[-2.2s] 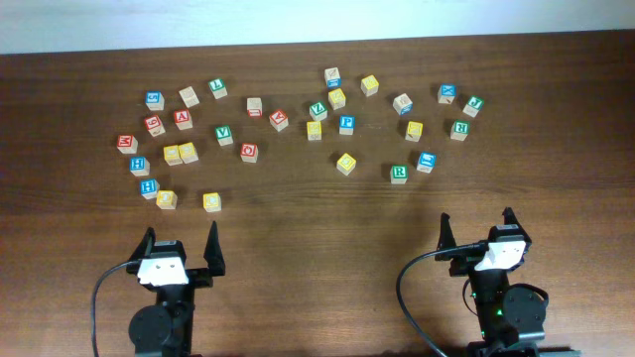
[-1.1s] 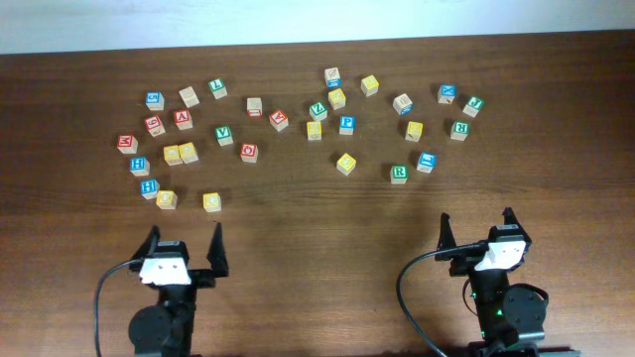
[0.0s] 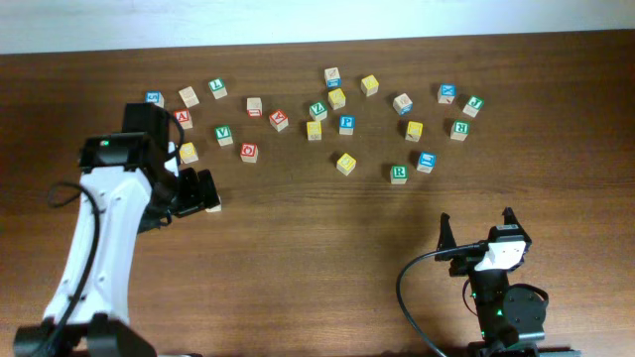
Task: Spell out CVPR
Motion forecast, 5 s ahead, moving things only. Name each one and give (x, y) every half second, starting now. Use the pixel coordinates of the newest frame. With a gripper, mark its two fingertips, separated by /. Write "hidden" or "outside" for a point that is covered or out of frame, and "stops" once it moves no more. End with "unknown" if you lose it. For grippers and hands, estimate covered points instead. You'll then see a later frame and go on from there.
yellow C letter block: (211, 202) hidden (215, 202) (258, 216) (288, 226) (295, 228) stops
left gripper: (198, 201)/(218, 199) (201, 204)/(225, 203) (206, 203)/(225, 202) (248, 217)/(268, 214) (279, 227)/(298, 224) (286, 230)/(305, 228) (287, 231)/(306, 230) (287, 231)/(307, 230) (242, 176)/(268, 171) (202, 158)/(228, 152) (188, 149)/(213, 141)

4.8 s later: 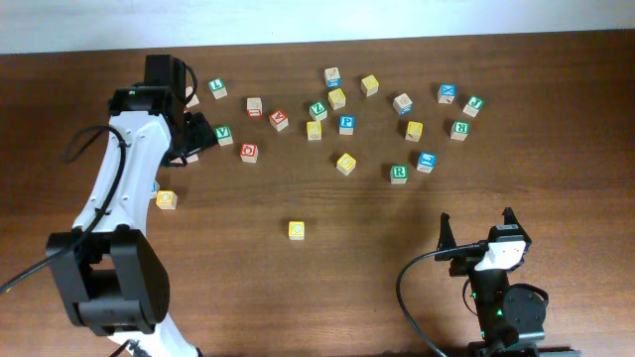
green V letter block: (223, 135) (223, 135) (223, 135) (223, 135) (223, 135) hidden hidden hidden hidden hidden (327, 225)
left gripper: (182, 156)/(206, 148) (197, 139)/(222, 131) (212, 122)/(238, 115) (213, 130)/(239, 125) (214, 139)/(239, 135) (214, 139)/(234, 137) (215, 138)/(235, 136) (215, 138)/(235, 136) (233, 152)/(252, 150) (276, 186)/(295, 186) (319, 221)/(337, 221)

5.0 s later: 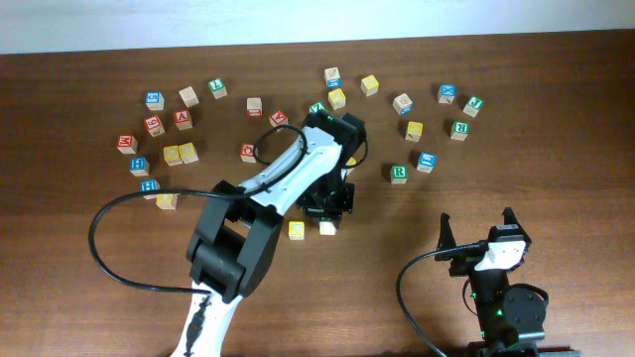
green V letter block: (327, 225) (319, 222) stops
left gripper: (319, 221)/(337, 221) (310, 218)/(329, 218) (306, 219)/(327, 219) (307, 219)/(329, 219) (304, 216)/(328, 216) (306, 152)/(331, 150) (341, 116)/(366, 117) (338, 122)/(362, 125) (336, 126)/(359, 129) stops

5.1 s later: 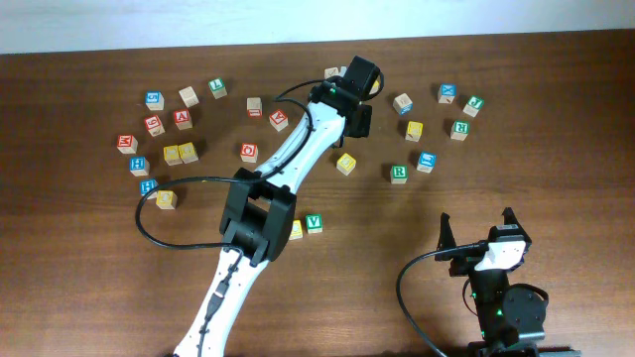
blue P letter block: hidden (334, 135) (330, 198) (342, 218) (334, 208) (332, 206) (336, 216) (339, 221) stops
green R letter block: (399, 175) (399, 175) (399, 175) (399, 175) (399, 175) (399, 175) (399, 175) (399, 175) (396, 178) (390, 187) (380, 200)
left gripper: (337, 127)/(356, 129) (325, 135)/(344, 136) (321, 194)/(340, 194) (333, 215)/(352, 215) (325, 206)/(344, 204) (322, 204)/(343, 202) (325, 213)/(347, 212) (329, 196)/(353, 195) (363, 177)/(385, 178) (380, 185)/(400, 187) (371, 195)/(391, 198)

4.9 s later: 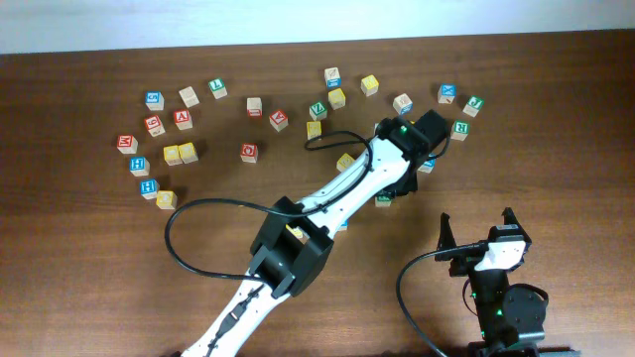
green R letter block: (383, 197) (367, 210) (367, 211) (368, 215) hidden hidden (361, 218) stops
left gripper: (374, 193)/(393, 195) (361, 201)/(381, 206) (358, 210)/(379, 216) (358, 219)/(379, 220) (355, 222)/(376, 219) (356, 210)/(378, 208) (358, 194)/(382, 193) (236, 170)/(261, 164) (188, 190)/(211, 184) (214, 213)/(231, 210) (240, 233)/(253, 230)
right gripper: (444, 213)/(508, 207) (444, 213)/(508, 207) (444, 213)/(508, 207) (444, 213)/(508, 207) (444, 213)/(508, 207) (444, 213)/(508, 207) (444, 213)/(508, 207) (444, 213)/(508, 207) (434, 208)/(482, 203) (417, 201)/(439, 195) (400, 198)/(401, 192)

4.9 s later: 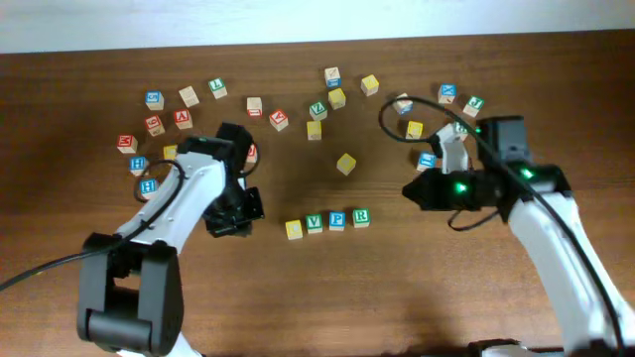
green R letter block: (361, 218) (361, 218) (361, 218) (361, 218) (352, 219) (346, 218) (340, 219) stops
left gripper: (234, 232)/(247, 230) (264, 236)/(276, 232) (278, 233)/(288, 228) (282, 229)/(291, 226) (285, 228)/(294, 225) (279, 229)/(289, 225) (288, 244)/(299, 240) (293, 241)/(304, 237) (293, 238)/(304, 234) (299, 239)/(310, 235) (303, 237)/(314, 233)
right gripper: (404, 194)/(405, 188) (385, 212)/(387, 205) (374, 218)/(375, 211) (370, 220)/(370, 213) (360, 221)/(361, 214) (354, 222)/(355, 215) (356, 224)/(357, 217) (364, 218)/(366, 211) stops

